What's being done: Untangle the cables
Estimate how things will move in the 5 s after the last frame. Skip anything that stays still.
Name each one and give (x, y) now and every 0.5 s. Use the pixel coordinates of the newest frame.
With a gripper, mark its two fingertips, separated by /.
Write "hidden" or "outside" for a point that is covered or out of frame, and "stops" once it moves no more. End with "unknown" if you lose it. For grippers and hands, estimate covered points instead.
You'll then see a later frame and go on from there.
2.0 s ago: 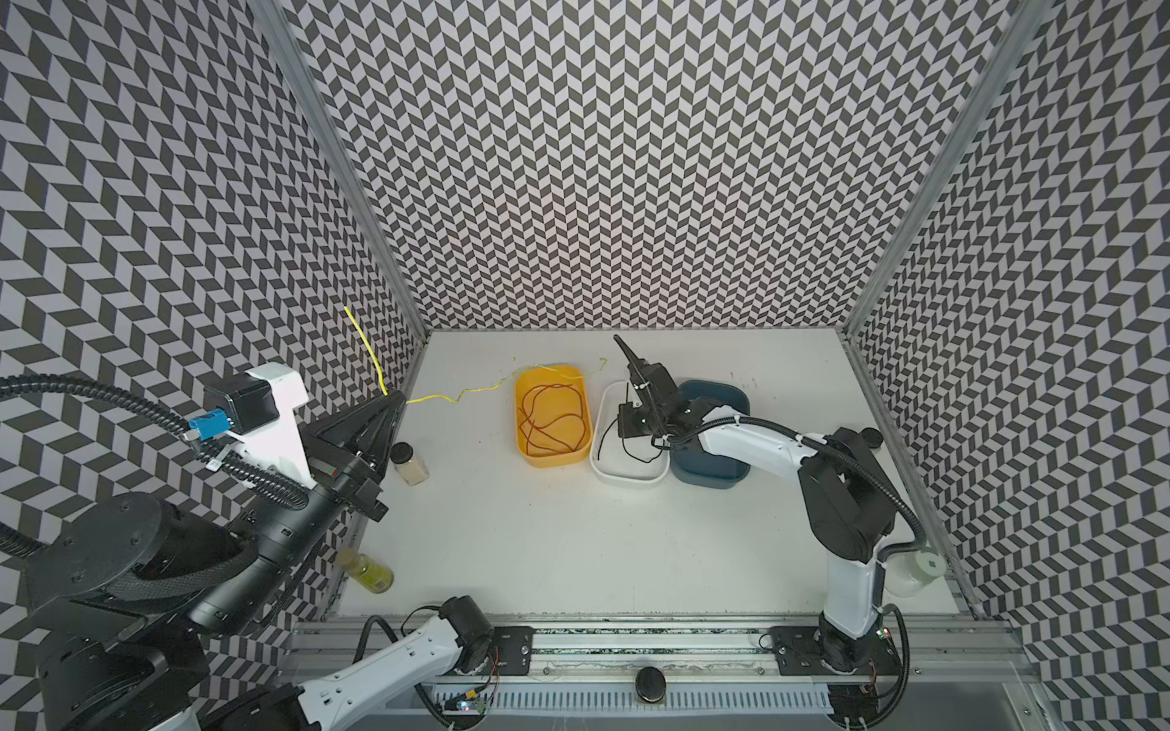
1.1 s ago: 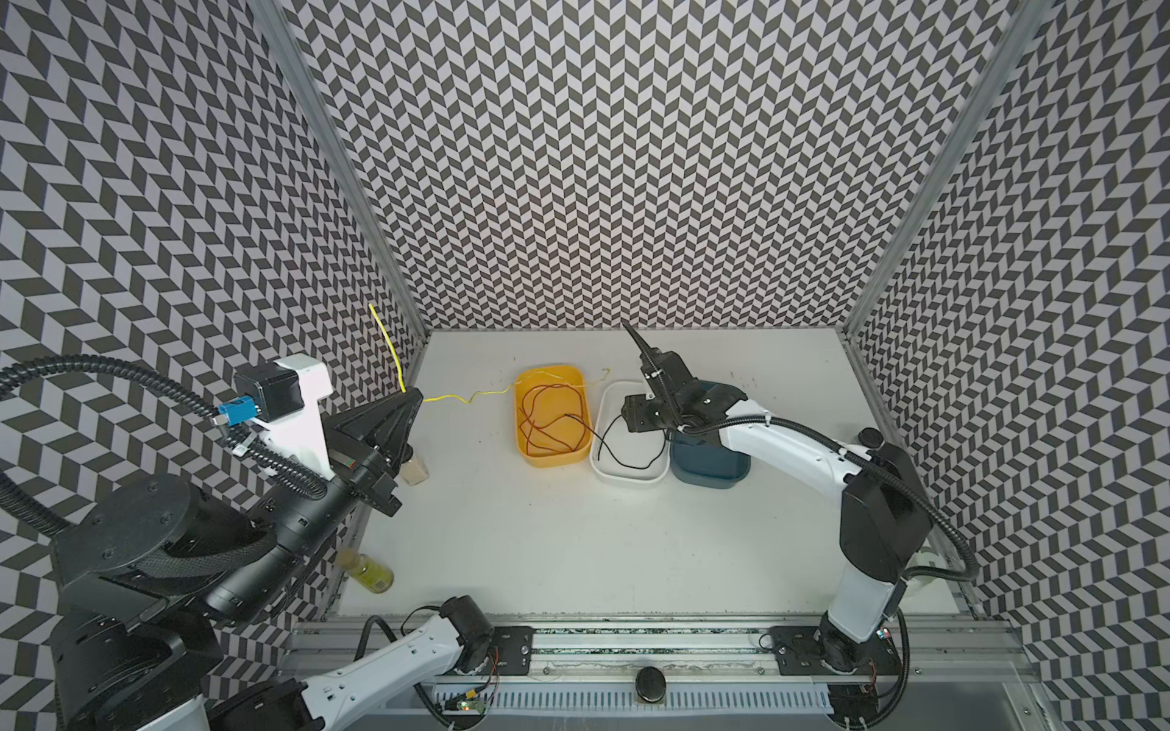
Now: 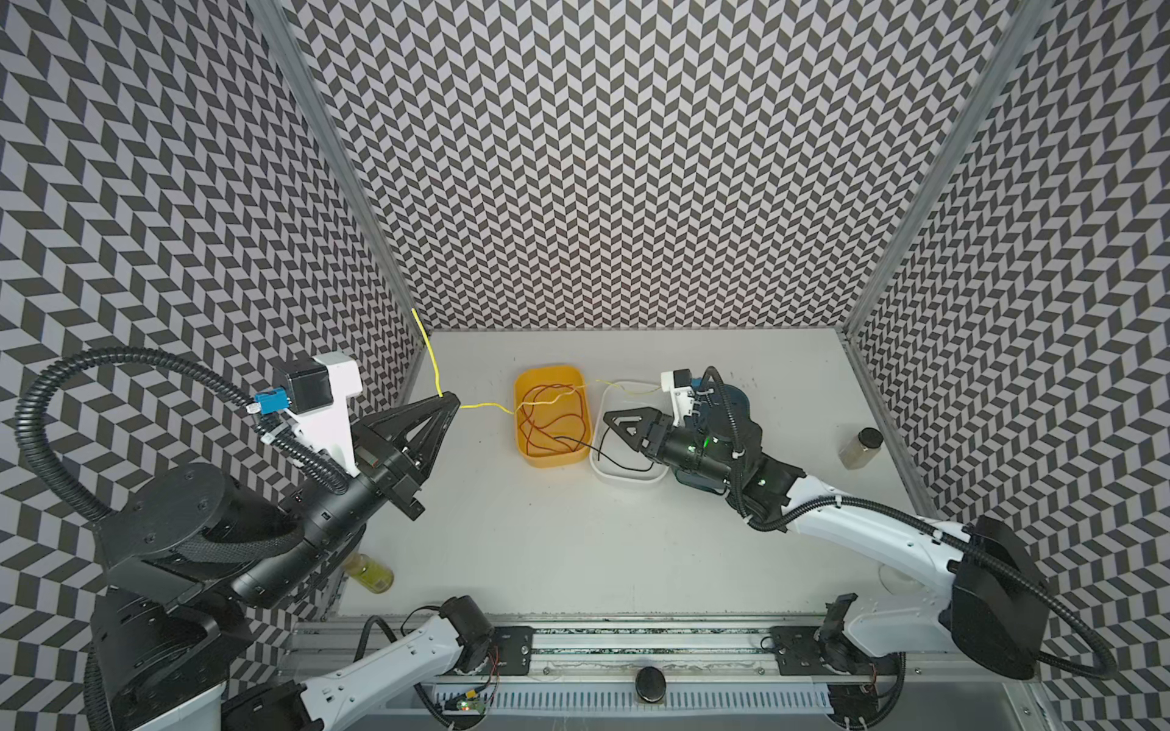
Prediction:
yellow cable: (525, 404) (534, 416) (541, 427) (549, 435) (553, 440) (567, 440) (585, 488) (631, 510) (643, 498) (663, 500) (680, 510)
left gripper: (453, 393)/(459, 400) (448, 408)/(454, 416) (450, 421)/(456, 430) (452, 432)/(457, 439) (455, 442)/(460, 451) (459, 453)/(464, 461) (514, 409)/(519, 417) (609, 360)/(611, 367) (639, 380)/(639, 386) (645, 398)/(646, 404) (657, 408)/(657, 415)
right gripper: (603, 415)/(609, 424) (610, 390)/(612, 399) (619, 377)/(617, 385) (622, 371)/(620, 378) (628, 366)/(626, 374) (633, 369)/(631, 376) (620, 413)/(618, 418) (643, 451)/(640, 459) (644, 446)/(642, 453) (653, 440)/(649, 450) (652, 438)/(648, 451)

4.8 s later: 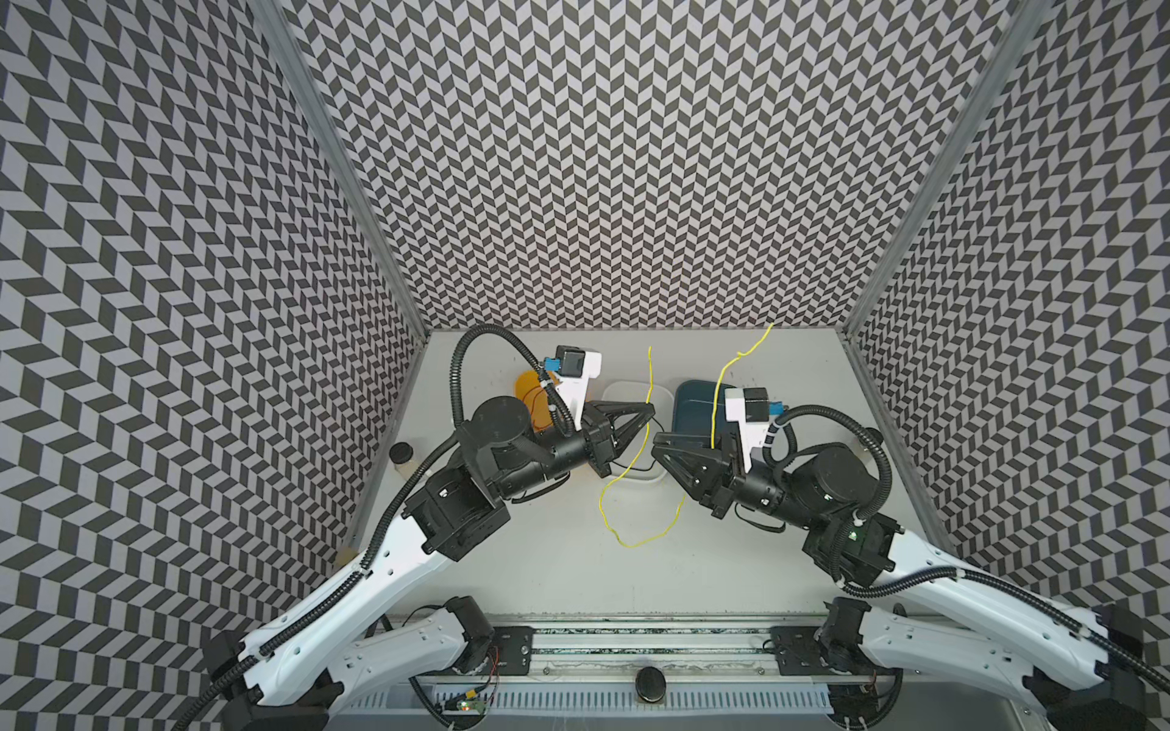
yellow cable: (678, 512) (682, 508) (682, 504) (689, 509) (704, 501) (691, 421) (694, 411) (698, 421) (699, 434) (701, 443) (703, 431)
dark teal bin: (709, 433) (709, 433) (709, 433) (709, 433) (709, 433) (709, 433) (709, 435) (709, 441) (709, 454) (709, 462) (708, 449)
left gripper: (653, 406)/(653, 413) (664, 411)/(664, 418) (662, 409)/(662, 417) (650, 406)/(659, 420) (635, 403)/(648, 419) (586, 415)/(603, 433) (574, 429)/(591, 445) stops
right gripper: (656, 437)/(653, 451) (645, 439)/(642, 450) (645, 435)/(642, 444) (654, 429)/(649, 436) (668, 423)/(664, 431) (691, 421)/(695, 427) (693, 426)/(700, 430) (689, 431)/(696, 434) (689, 435)/(697, 439) (693, 437)/(702, 441) (698, 423)/(710, 426)

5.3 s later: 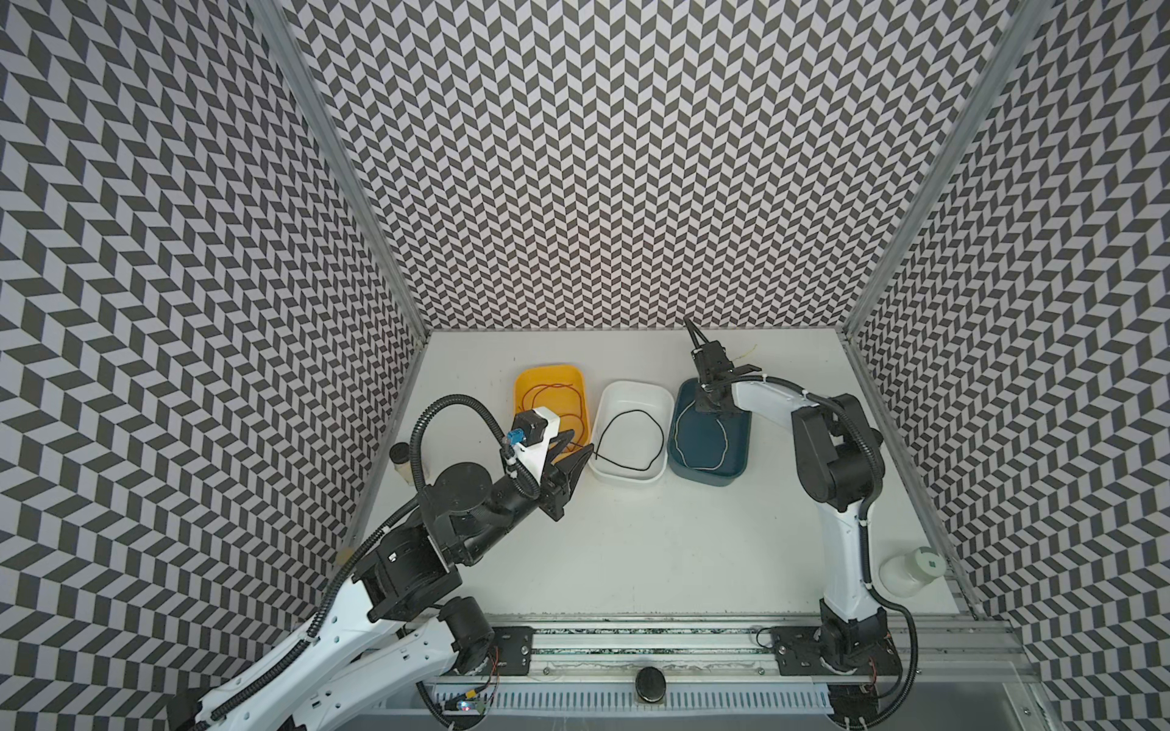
left gripper: (574, 431)/(594, 446) (573, 431)/(593, 445) (570, 429)/(590, 444) (569, 429)/(590, 442) (567, 429)/(589, 442) (565, 429)/(587, 442) (552, 425)/(585, 438) (520, 422)/(567, 432) (485, 431)/(531, 435) (474, 428)/(510, 432) (475, 426)/(508, 428)
right gripper: (700, 404)/(713, 408) (705, 404)/(718, 409) (704, 409)/(717, 417) (709, 413)/(728, 420) (711, 409)/(735, 418) (719, 387)/(739, 397) (702, 407)/(713, 425) (738, 425)/(756, 444) (778, 432)/(821, 432) (765, 444)/(804, 442) (762, 435)/(799, 435)

